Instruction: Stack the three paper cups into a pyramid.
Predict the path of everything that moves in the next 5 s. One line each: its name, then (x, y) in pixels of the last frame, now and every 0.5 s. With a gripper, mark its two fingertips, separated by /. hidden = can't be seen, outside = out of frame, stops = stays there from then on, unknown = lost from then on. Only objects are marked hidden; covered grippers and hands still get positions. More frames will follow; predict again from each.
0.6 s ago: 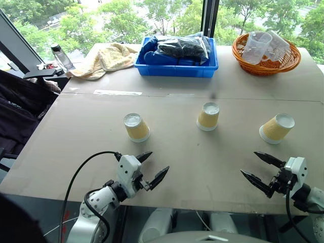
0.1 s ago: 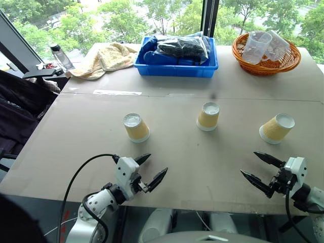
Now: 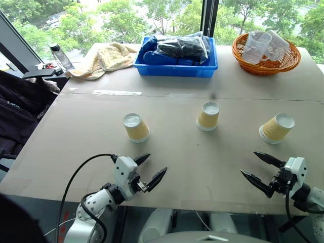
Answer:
yellow paper cup: (137, 128) (138, 126) (138, 124) (138, 124) (138, 124) (157, 130) (182, 149) (178, 148) (175, 148) (173, 149) (171, 149)
yellow paper cup: (208, 117) (208, 117) (208, 117) (208, 117) (208, 117) (208, 117) (208, 117) (206, 116) (203, 114) (200, 113) (197, 116)
yellow paper cup: (276, 129) (276, 129) (276, 129) (276, 129) (276, 129) (276, 129) (276, 128) (273, 127) (270, 125) (267, 123) (265, 122)
left gripper: (150, 154)/(167, 167) (130, 134)/(150, 144) (115, 117)/(138, 125) (127, 113)/(147, 122) (131, 113)/(150, 119) (152, 120)/(168, 127) (185, 135)/(192, 153) (171, 120)/(179, 145) (155, 115)/(160, 141) (138, 109)/(141, 136) (127, 103)/(129, 130)
right gripper: (254, 152)/(240, 170) (244, 142)/(233, 164) (236, 134)/(228, 160) (236, 133)/(226, 158) (235, 130)/(227, 156) (234, 132)/(227, 160) (240, 136)/(231, 161) (245, 132)/(230, 151) (229, 119)/(215, 136) (214, 106)/(199, 121) (203, 104)/(191, 116)

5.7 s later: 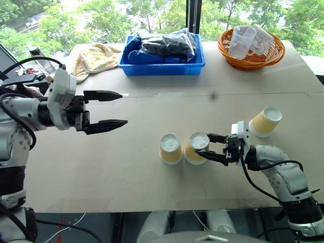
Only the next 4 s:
yellow paper cup: (265, 122) (268, 123) (268, 124) (268, 124) (268, 124) (227, 114) (196, 116) (186, 130) (185, 131)
left gripper: (123, 96)/(128, 121) (124, 96)/(129, 122) (141, 92)/(144, 119) (149, 91)/(151, 119) (153, 91)/(155, 119) (146, 91)/(150, 118) (141, 96)/(145, 122) (140, 103)/(142, 130) (141, 105)/(142, 132)
right gripper: (199, 134)/(194, 151) (201, 134)/(194, 156) (251, 112)/(233, 129) (276, 106)/(253, 116) (283, 109)/(260, 113) (235, 96)/(217, 108) (197, 96)/(184, 115) (182, 109)/(174, 130) (178, 110)/(172, 136)

